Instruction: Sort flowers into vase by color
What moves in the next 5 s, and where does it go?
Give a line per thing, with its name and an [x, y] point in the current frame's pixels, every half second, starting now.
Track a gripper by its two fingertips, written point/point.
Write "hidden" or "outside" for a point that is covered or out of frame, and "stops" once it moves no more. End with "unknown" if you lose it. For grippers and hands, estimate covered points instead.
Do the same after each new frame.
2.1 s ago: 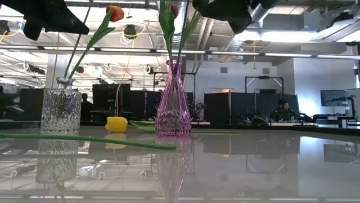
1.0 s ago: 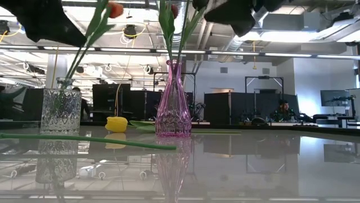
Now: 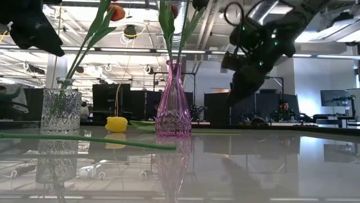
yellow tulip: [163, 127] [175, 127] [187, 127] [221, 95] [241, 56] [226, 3] hidden hidden hidden hidden hidden
robot's left gripper: [64, 53]/[61, 44] [67, 51]/[65, 43] [66, 51]/[64, 43] [69, 47]/[65, 39] [74, 10]/outside outside outside outside outside outside outside
robot's right gripper: [222, 106]/[222, 107] [227, 136]/[226, 135] [251, 139]/[251, 139] [288, 107]/[288, 107] [278, 64]/[278, 64] [255, 10]/[256, 10] outside outside outside outside outside

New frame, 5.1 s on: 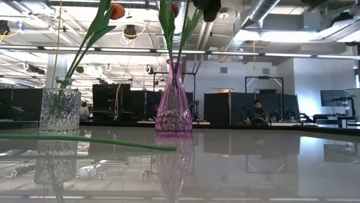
yellow tulip: hidden [69, 5] [70, 18] [71, 37] [76, 52] stops
flower with long green stem: [51, 138] [51, 138] [51, 138] [51, 138] [51, 138] [51, 138] [51, 138] [51, 138] [77, 119] [124, 50] hidden
robot's left gripper: outside [81, 10]/[81, 10] [82, 25]/[82, 25] [80, 44]/[80, 44] [73, 47]/[72, 38] [31, 41]/[18, 19] [4, 41]/outside outside [42, 12]/outside outside outside
robot's right gripper: outside outside/[158, 8] outside/[158, 11] outside/[158, 10] outside/[158, 10] [162, 1]/[161, 26] [108, 68]/[121, 80] [92, 146]/[110, 140] [150, 153]/[150, 152] [158, 17]/[158, 18] outside

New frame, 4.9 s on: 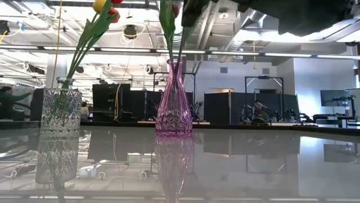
flower with long green stem: hidden hidden hidden hidden hidden hidden [71, 9] [67, 16] [62, 25] [57, 34] [57, 35]
robot's left gripper: outside outside outside outside outside outside [79, 2]/[79, 2] [77, 16]/[77, 16] [75, 36]/[74, 35] [54, 39]/[48, 27] outside
robot's right gripper: outside outside outside outside outside outside/[168, 21] outside/[167, 24] outside/[168, 24] outside/[168, 24] outside/[187, 19] outside

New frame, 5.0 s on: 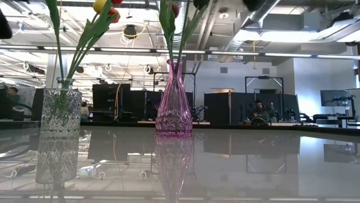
red tulip: [83, 50] [83, 50] [83, 50] [83, 50] [83, 50] [82, 50] [80, 50] [78, 49] [76, 49] stops
yellow tulip: [77, 52] [77, 52] [77, 52] [77, 52] [77, 52] [76, 52] [73, 53] [70, 53] [67, 52] [64, 51] [64, 51]
orange tulip: [83, 55] [83, 55] [83, 55] [83, 55] [83, 55] [83, 55] [80, 55] [78, 54] [75, 53] [72, 53] [71, 52]
clear glass vase: [61, 109] [61, 109] [61, 109] [61, 109] [61, 109] [61, 109] [59, 109] [57, 109] [56, 109] stops
robot's left gripper: outside outside [41, 44]/[41, 44] [74, 14]/[74, 14] [67, 12]/[67, 12] [60, 13]/[60, 13] [62, 40]/[62, 40] stops
robot's right gripper: outside outside outside outside [235, 22]/[235, 23] [262, 48]/[262, 48] [270, 89]/[270, 90] [263, 104]/[262, 105] stops

